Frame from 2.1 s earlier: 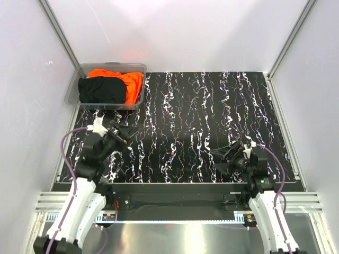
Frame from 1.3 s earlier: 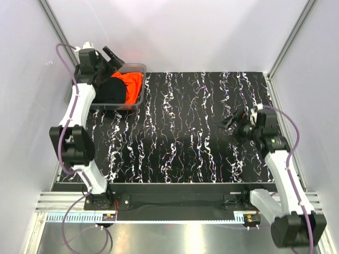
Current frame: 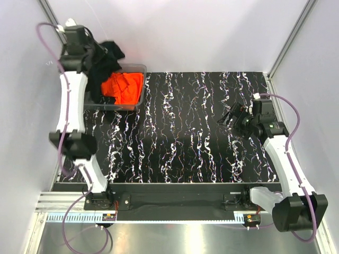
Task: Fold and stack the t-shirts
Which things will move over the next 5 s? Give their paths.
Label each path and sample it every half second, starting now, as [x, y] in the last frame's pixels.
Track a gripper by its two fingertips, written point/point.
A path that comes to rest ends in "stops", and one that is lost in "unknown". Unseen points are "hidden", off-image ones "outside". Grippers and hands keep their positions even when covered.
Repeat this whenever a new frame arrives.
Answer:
black t-shirt with blue logo: [101, 70] [125, 101] [150, 137] [157, 140] [160, 139] [178, 132] [215, 149] [215, 151] [212, 148] [204, 144] [199, 141]
left gripper: [107, 50]/[105, 53] [119, 84]/[124, 95] [133, 123]/[145, 143] [138, 132]/[146, 145] [142, 135]/[144, 138] [131, 116]/[131, 119] [134, 103]/[139, 116] [160, 138]/[163, 153] [170, 155]/[169, 165] [160, 144]/[159, 149] [153, 136]/[152, 139]
right gripper: [218, 122]/[233, 133] [205, 134]/[220, 144] [192, 147]/[206, 155] [187, 146]/[197, 151] [185, 142]/[188, 145] [205, 118]/[206, 121] [212, 117]/[223, 118] [216, 137]/[233, 142] [220, 149]/[235, 159] [223, 153]/[237, 162] [228, 150]/[238, 158]

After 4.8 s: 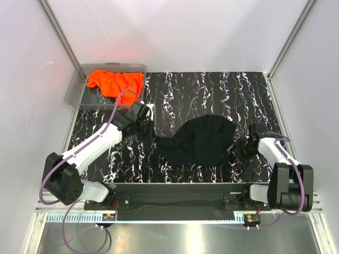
black t-shirt with blue logo: [200, 141] [199, 141] [200, 120] [205, 126] [210, 133] [213, 135] stops
left gripper: [155, 137]/[154, 139] [149, 135]/[148, 138] [114, 96]/[113, 99] [117, 105]/[116, 107] [122, 114]/[120, 116] [130, 124]/[126, 125] [128, 131]/[127, 138] [118, 133]/[113, 143] [121, 137]/[110, 150] [120, 139]/[110, 150] [119, 140]/[110, 150]
right gripper: [224, 155]/[238, 164] [234, 143]/[237, 148] [273, 101]/[273, 107] [265, 101]/[266, 105] [257, 101]/[259, 105] [244, 103]/[249, 108] [232, 121]/[243, 130] [223, 140]/[233, 148] [219, 148]/[229, 156] [219, 150]/[229, 158] [219, 156]/[228, 164]

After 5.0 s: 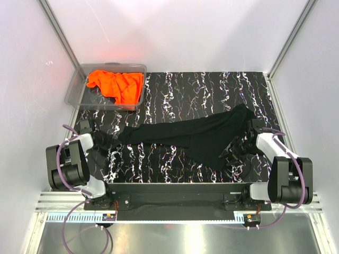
black t-shirt with blue logo: [213, 135] [213, 135] [213, 135] [213, 135] [213, 135] [213, 134] [212, 127] [213, 111] [216, 105] [215, 135] [199, 138]
left gripper: [119, 140]/[110, 150] [119, 143]/[113, 149] [117, 141]/[115, 145] [117, 141]/[115, 143] [117, 141]/[115, 143] [117, 140]/[115, 142] [114, 129]/[113, 132] [107, 102]/[106, 105] [93, 88]/[92, 91] [80, 87]/[79, 90] [116, 80]/[114, 82]
right gripper: [219, 157]/[228, 164] [218, 162]/[225, 170] [216, 164]/[223, 170] [216, 163]/[222, 170] [217, 165]/[221, 169] [222, 154]/[225, 157] [246, 117]/[250, 122] [291, 72]/[295, 76] outside outside [262, 46]/[263, 48]

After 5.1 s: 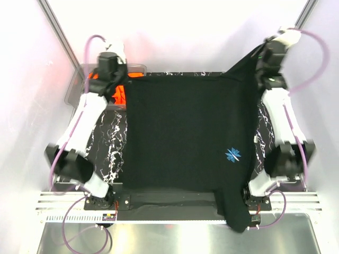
black t-shirt with blue logo: [194, 135] [197, 118] [197, 115] [219, 89] [230, 96] [224, 122] [213, 110] [211, 113] [211, 117] stops
left gripper: [129, 78]/[128, 80] [135, 85]/[133, 86] [137, 78]/[135, 80] [134, 61]/[132, 63] [121, 59]/[120, 62] [117, 67]/[116, 70] [144, 66]/[143, 68] [154, 84]/[152, 85] [153, 86]/[151, 87] [153, 88]/[151, 89] [156, 95]/[151, 95]
right gripper: [262, 46]/[263, 48] [242, 52]/[244, 55] [247, 53]/[249, 56] [305, 20]/[307, 23] outside outside [294, 20]/[297, 23] [257, 59]/[258, 62] [254, 72]/[255, 75] [261, 69]/[262, 72] [253, 82]/[258, 87]

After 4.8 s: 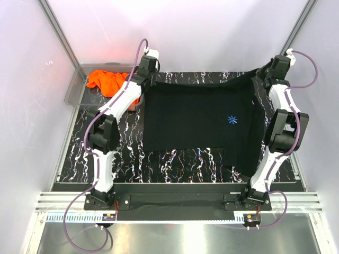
left gripper: [154, 84]/[151, 85] [160, 117]/[149, 116] [146, 136]/[136, 137] [147, 143]/[137, 148] [147, 146]/[138, 151] [147, 146]/[139, 151] [145, 141]/[140, 146] [145, 139]/[141, 143] [146, 138]/[140, 143] [147, 141]/[138, 146] [148, 144]/[137, 149]
right gripper: [257, 71]/[258, 74] [246, 104]/[256, 114] [228, 132]/[237, 140] [223, 115]/[233, 124] [232, 129]/[242, 138] [237, 143]/[247, 152] [236, 153]/[245, 161] [238, 149]/[244, 155] [244, 141]/[252, 147] [249, 143]/[260, 150] [250, 145]/[261, 152]

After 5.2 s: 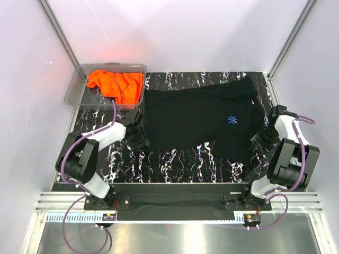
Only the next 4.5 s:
black t-shirt with blue logo: [207, 119] [207, 119] [207, 119] [207, 118] [206, 115] stops
left gripper: [149, 144]/[138, 150] [149, 145]/[137, 151] [149, 143]/[138, 148] [147, 137]/[142, 141] [147, 132]/[144, 135] [147, 129]/[145, 131] stops
right gripper: [250, 146]/[261, 152] [249, 147]/[261, 153] [248, 147]/[259, 153] [248, 149]/[255, 152] [239, 137]/[244, 140] [230, 123]/[235, 127] [241, 132]/[249, 139] [240, 138]/[249, 144] [241, 137]/[248, 142] [243, 135]/[247, 139]

